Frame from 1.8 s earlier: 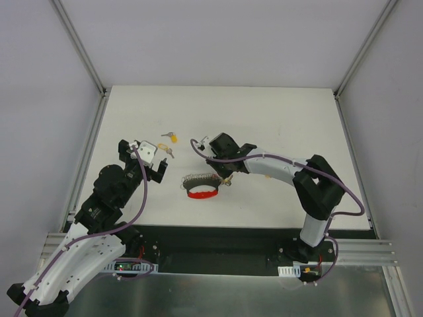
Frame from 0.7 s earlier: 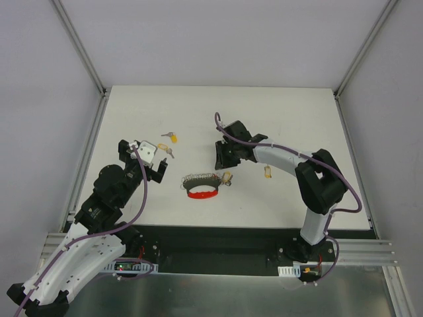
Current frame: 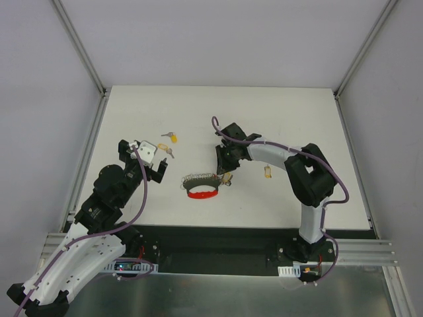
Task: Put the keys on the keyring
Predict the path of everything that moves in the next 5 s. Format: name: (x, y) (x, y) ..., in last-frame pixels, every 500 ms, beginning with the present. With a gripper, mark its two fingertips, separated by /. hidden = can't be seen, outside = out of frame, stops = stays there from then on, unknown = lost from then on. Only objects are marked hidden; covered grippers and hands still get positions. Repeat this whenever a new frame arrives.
red-handled metal keyring holder: (202, 186) (203, 184) (213, 166) (221, 150) (222, 153) (217, 166) (212, 169) (213, 166) (210, 164) (205, 170) (204, 179)
robot's left gripper: (141, 143)/(166, 157) (141, 143)/(166, 157) (153, 142)/(177, 156) (173, 131)/(193, 150) (196, 130)/(209, 151) (210, 136)/(214, 149) (214, 143)/(216, 150) (216, 148)/(216, 149) (207, 148)/(208, 148) (200, 158)/(200, 159) (201, 165)/(201, 166)
robot's right gripper: (218, 173)/(220, 173) (219, 170)/(219, 170) (214, 149)/(214, 149) (221, 132)/(221, 132) (223, 135)/(223, 135) (219, 143)/(219, 143) (217, 145)/(217, 145) (216, 146)/(216, 146) (215, 151)/(217, 141) (216, 158)/(222, 145) (205, 169)/(206, 156)

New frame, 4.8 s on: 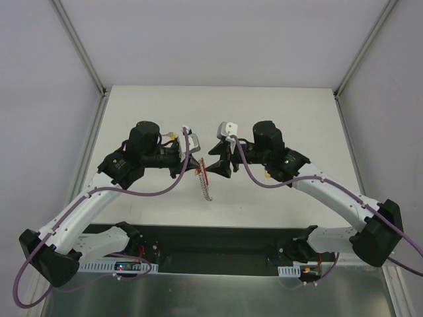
red-handled metal keyring holder: (204, 178) (204, 179) (204, 179) (204, 175) (207, 166) (207, 166) (206, 168) stops
robot's left gripper: (201, 164)/(201, 165) (201, 165)/(202, 166) (201, 165)/(202, 167) (193, 153)/(196, 162) (195, 148)/(198, 155) (201, 152)/(202, 157) (202, 152)/(203, 156) (203, 154)/(203, 155) stops
robot's right gripper: (206, 168)/(209, 154) (203, 168)/(203, 162) (201, 167)/(201, 167) (207, 156)/(207, 156) (206, 152)/(206, 152) (204, 152)/(204, 152) (204, 153)/(204, 153) (204, 154)/(204, 154) (204, 155)/(204, 155) (203, 156)/(203, 156) (214, 154)/(217, 139)

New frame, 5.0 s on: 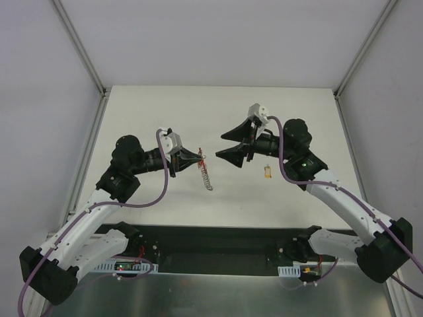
red-handled metal keyring holder: (204, 170) (204, 170) (202, 172) (201, 172) (200, 172) (201, 172) (201, 172) (202, 173) (202, 180) (204, 185) (206, 188)
key with yellow tag: (268, 172) (268, 172) (268, 172) (267, 172) (267, 172) (262, 171) (256, 169) (244, 168) (230, 173) (221, 178) (216, 179)
robot's left gripper: (202, 157)/(202, 158) (201, 158)/(201, 159) (200, 158)/(201, 158) (199, 157)/(199, 157) (199, 156)/(199, 157) (199, 156)/(199, 157) (199, 157)/(199, 157) (200, 159)/(201, 160) (202, 167)/(202, 167) (204, 172)/(204, 173) (207, 174)/(207, 175)
robot's right gripper: (216, 153)/(221, 137) (248, 149)/(269, 141) (269, 166)/(277, 167) (269, 165)/(272, 165) (268, 166)/(270, 166) (269, 166)/(269, 166) (265, 162)/(265, 162) (245, 164)/(245, 164) (231, 169)/(231, 169) (222, 176)/(222, 176) (218, 175)/(218, 175)

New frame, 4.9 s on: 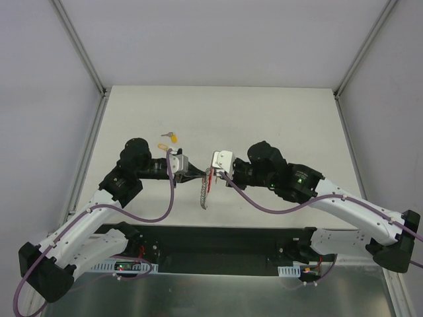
red-handled metal keyring holder: (206, 188) (208, 188) (208, 189) (207, 187) (207, 187) (207, 187) (206, 185) (204, 182) (200, 178) stops
key with yellow tag: (216, 179) (215, 179) (212, 180) (211, 180) (211, 180) (211, 181) hidden hidden (238, 182) (242, 189) (237, 186)
robot's left gripper: (207, 174)/(207, 175) (207, 174)/(207, 174) (207, 174)/(207, 174) (207, 173)/(207, 173) (207, 173)/(207, 173) (208, 173)/(208, 174) (207, 174)/(207, 174) (205, 170)/(205, 171) (198, 164)/(198, 165) stops
robot's right gripper: (218, 175)/(218, 175) (216, 175)/(216, 175) (215, 175)/(215, 175) (216, 175)/(216, 175) (216, 175)/(216, 175) (216, 174)/(216, 174) (215, 175)/(215, 175) (226, 170)/(226, 170) (250, 187)/(250, 187) (237, 182)/(237, 182) (232, 184)/(233, 182)

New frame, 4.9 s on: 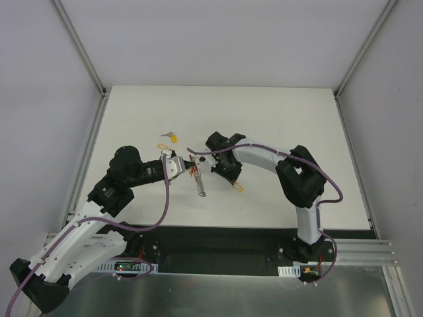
red-handled metal keyring holder: (198, 176) (196, 176) (196, 176) (199, 176) (197, 176) (197, 176) (198, 177) (202, 182) (206, 187) (207, 190) (208, 191)
key with yellow tag: (237, 186) (237, 186) (237, 186) (237, 186) (237, 186) (237, 186) (237, 186) (231, 181) (224, 179) (218, 182) (214, 183)
robot's left gripper: (196, 163)/(196, 164) (196, 163)/(196, 164) (196, 163)/(196, 164) (196, 163)/(196, 164) (196, 163)/(197, 164) (196, 163)/(197, 164) (198, 165)/(198, 165) (201, 169)/(201, 170) (207, 176)/(207, 177) stops
robot's right gripper: (233, 183)/(234, 182) (229, 178)/(233, 173) (236, 182)/(239, 179) (231, 179)/(233, 176) (232, 182)/(233, 181) (232, 182)/(232, 182) (234, 180)/(234, 180) (229, 173)/(229, 173) (223, 177)/(223, 177) (218, 178)/(218, 178) (216, 180)/(216, 180)

